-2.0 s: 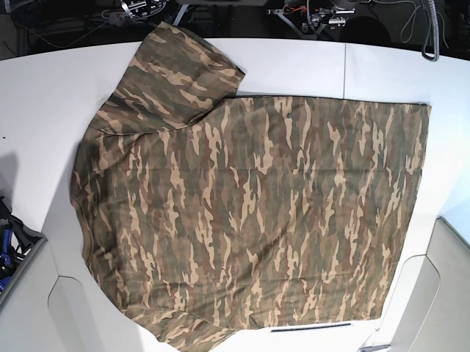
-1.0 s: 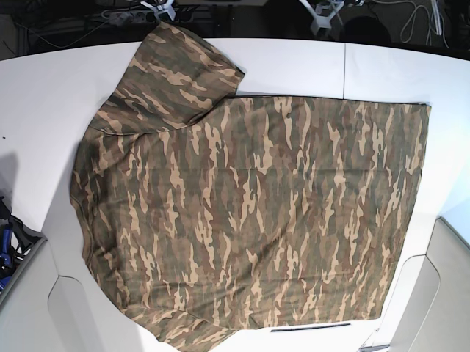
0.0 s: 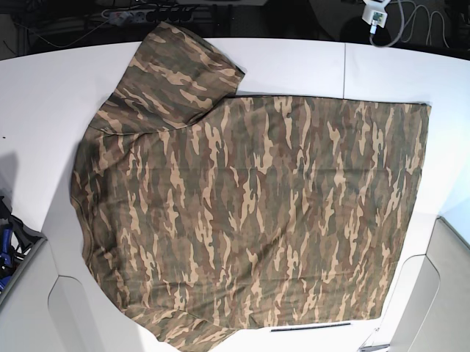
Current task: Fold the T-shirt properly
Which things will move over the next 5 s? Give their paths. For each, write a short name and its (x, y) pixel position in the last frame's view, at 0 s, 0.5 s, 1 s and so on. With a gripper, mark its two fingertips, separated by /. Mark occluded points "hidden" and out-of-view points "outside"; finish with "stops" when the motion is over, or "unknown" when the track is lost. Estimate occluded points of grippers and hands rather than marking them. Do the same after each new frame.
robot's left gripper: (346, 7)/(339, 5) (392, 49)/(377, 45) (420, 74)/(398, 69) (420, 79)/(398, 74) (421, 87)/(399, 82) (439, 114)/(413, 108) (459, 125)/(439, 127) (451, 117)/(433, 123) (427, 114)/(410, 117) (413, 114)/(410, 115) (417, 126)/(415, 126)
robot's right gripper: outside (180, 19)/(171, 25) (127, 73)/(103, 80) (128, 67)/(107, 70) (156, 65)/(138, 65) (177, 66)/(159, 68) (175, 65)/(174, 66) (177, 70)/(176, 70) (178, 70)/(177, 70) stops

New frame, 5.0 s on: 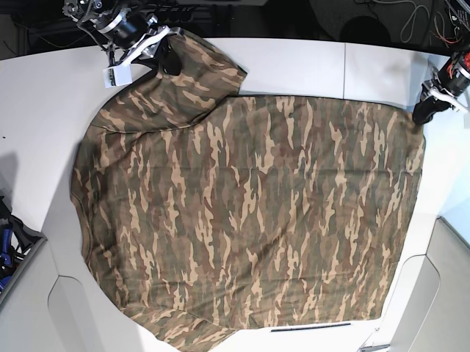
camouflage T-shirt: (240, 202) (237, 216) (238, 236) (239, 251) (239, 258) stops
robot's left gripper: (417, 126)/(415, 126) (425, 160)/(423, 160) (424, 188)/(422, 188) (410, 220)/(408, 220) (406, 227)/(404, 227) (415, 241)/(400, 243) (411, 233)/(395, 235) (416, 227)/(396, 230) (433, 213)/(417, 221) (433, 184)/(421, 195) (423, 187)/(411, 198)
robot's right gripper: (181, 71)/(180, 71) (152, 126)/(151, 126) (144, 187)/(143, 188) (135, 233)/(134, 233) (137, 269)/(136, 269) (140, 281)/(122, 279) (140, 263)/(121, 261) (91, 236)/(78, 228) (66, 198)/(55, 189) (69, 172)/(58, 163) (83, 179)/(71, 170)

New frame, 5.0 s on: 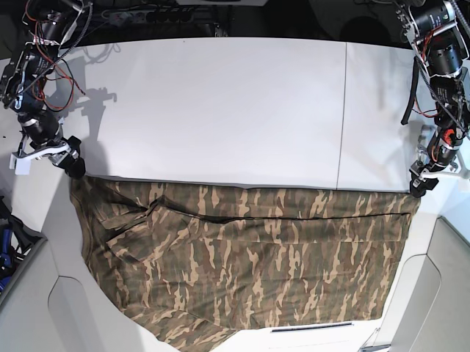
camouflage T-shirt: (239, 258) (239, 258) (239, 258) (240, 243) (240, 229) (240, 212) (234, 184) (228, 163) (224, 160) stops
robot's left gripper: (423, 187)/(411, 198) (414, 200)/(402, 212) (395, 212)/(394, 213) (400, 221)/(399, 222) (409, 195)/(408, 195) (426, 161)/(425, 161) (429, 125)/(428, 125) (414, 116)/(413, 116) (411, 108)/(406, 108) (442, 114)/(430, 115) (466, 145)/(452, 146)
robot's right gripper: (83, 179)/(71, 170) (96, 211)/(83, 198) (92, 206)/(92, 205) (93, 216)/(92, 215) (89, 183)/(88, 183) (82, 149)/(81, 149) (81, 115)/(80, 115) (57, 95)/(56, 95) (54, 91)/(53, 91) (28, 107)/(15, 102) outside

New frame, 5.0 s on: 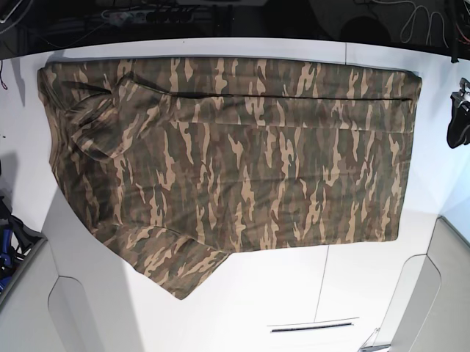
camouflage T-shirt: (225, 158) (225, 158) (225, 158) (226, 158) (227, 158) (227, 157) (228, 154) (224, 145) (214, 128) (210, 120) (209, 118)
robot's left gripper: (466, 145)/(452, 146) (444, 204)/(426, 203) (417, 211)/(401, 214) (397, 211)/(381, 216) (392, 212)/(377, 217) (378, 214)/(377, 214) (397, 216)/(396, 216) (407, 207)/(406, 207) (395, 173)/(394, 173) (388, 155)/(387, 154) (387, 154)/(386, 154)
robot's right gripper: outside (44, 229)/(29, 223) (59, 223)/(45, 216) (88, 222)/(75, 214) (98, 223)/(87, 216) (96, 215)/(95, 214) (87, 218)/(86, 218) (78, 202)/(77, 202) (58, 172)/(57, 171) (51, 142)/(50, 142) (46, 174)/(31, 168)

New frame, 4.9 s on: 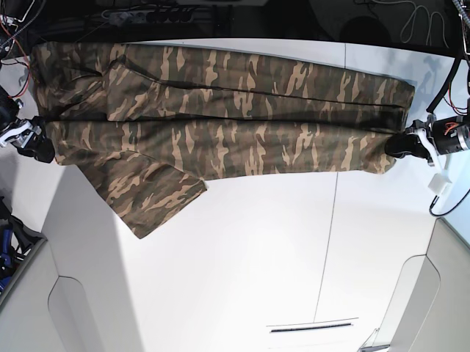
camouflage T-shirt: (209, 118) (209, 118) (209, 118) (210, 118) (216, 119) (222, 107) (225, 100) (225, 98) stops
robot's left gripper: (387, 154)/(386, 154) (387, 154)/(386, 154) (388, 153)/(387, 153) (388, 153)/(387, 153) (392, 153)/(391, 153) (399, 150)/(398, 150) (399, 149)/(398, 149) (406, 144)/(405, 144) (407, 118)/(404, 115) (417, 120)/(405, 110) (428, 120)/(413, 110)
robot's right gripper: (50, 162)/(35, 157) (46, 211)/(28, 206) (108, 205)/(89, 202) (139, 207)/(129, 205) (137, 213)/(136, 213) (107, 165)/(106, 166) (93, 100)/(92, 101) (92, 96)/(90, 96) (95, 100)/(86, 100) (95, 108)/(79, 109) (60, 134)/(45, 131)

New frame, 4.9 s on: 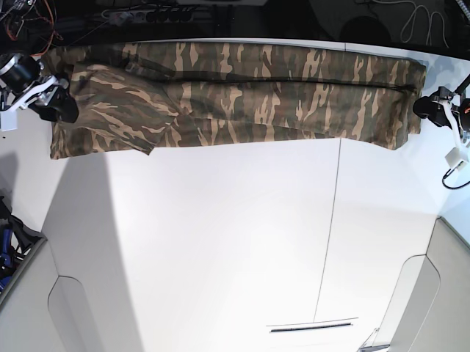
camouflage T-shirt: (227, 96) (227, 96) (227, 96) (228, 96) (228, 97) (228, 97) (228, 99) (231, 109) (256, 120) (217, 110) (214, 110)
robot's left gripper: (428, 120)/(413, 110) (424, 125)/(409, 117) (425, 113)/(407, 104) (416, 113)/(397, 105) (430, 121)/(410, 114) (420, 109)/(400, 103) (402, 109)/(400, 109) (410, 147)/(408, 147) (422, 174)/(420, 173) (320, 130)/(318, 127) (275, 133)/(259, 110)
robot's right gripper: (70, 122)/(55, 121) (56, 144)/(55, 144) (110, 109)/(110, 109) (112, 109)/(111, 109) (112, 109)/(111, 109) (112, 109)/(112, 109) (113, 110)/(113, 110) (101, 124)/(95, 124) (97, 128)/(89, 128) (97, 126)/(90, 126) (82, 127)/(65, 124)

